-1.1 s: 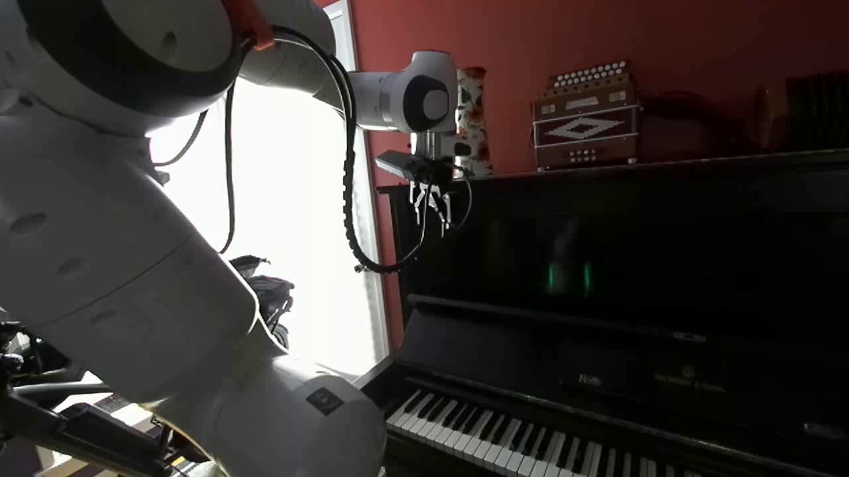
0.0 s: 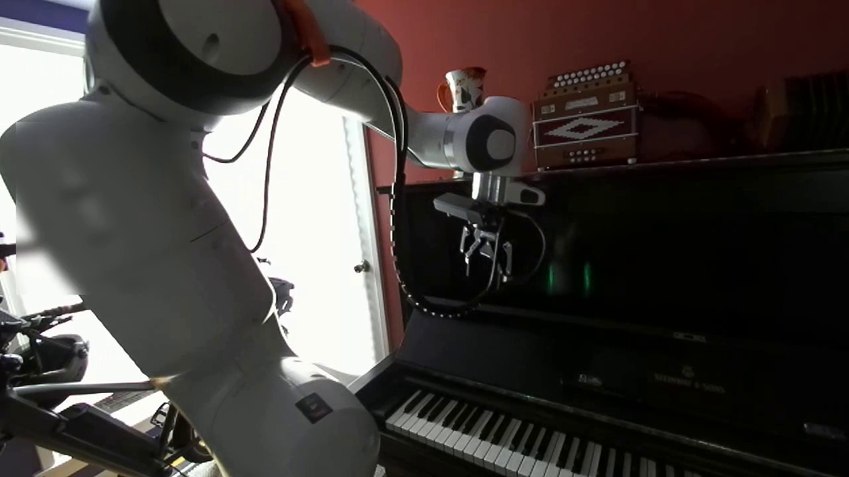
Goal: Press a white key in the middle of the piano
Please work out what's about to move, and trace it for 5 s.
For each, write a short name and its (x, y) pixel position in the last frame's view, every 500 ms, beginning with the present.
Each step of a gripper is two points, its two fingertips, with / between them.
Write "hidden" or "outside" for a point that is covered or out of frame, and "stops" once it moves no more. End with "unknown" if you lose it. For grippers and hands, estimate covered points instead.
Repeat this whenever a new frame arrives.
gripper: (502, 290)/(473, 276) (534, 358)/(499, 337) (535, 362)/(499, 341) (536, 362)/(500, 340) (572, 398)/(525, 380) (611, 443)/(559, 424) (614, 450)/(562, 430) (606, 470)/(577, 459) outside outside outside

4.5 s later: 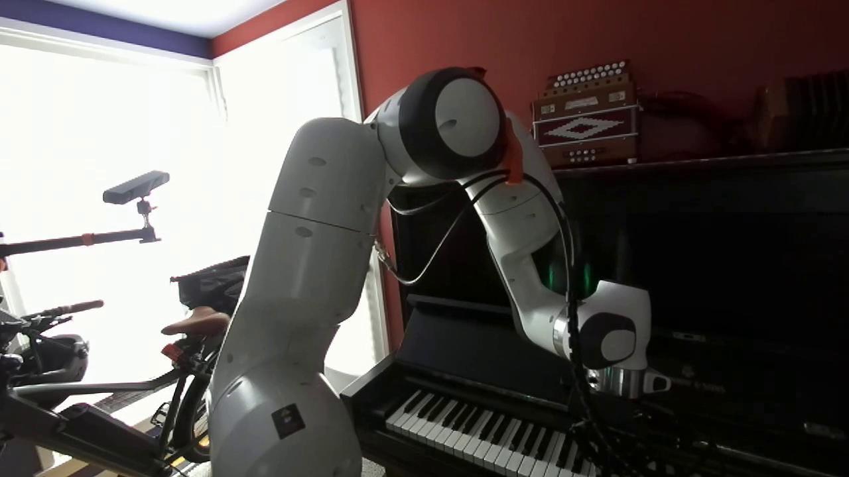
gripper: outside outside outside outside outside outside outside outside outside/(608, 469) (654, 463)/(596, 448) (649, 430)/(591, 420)

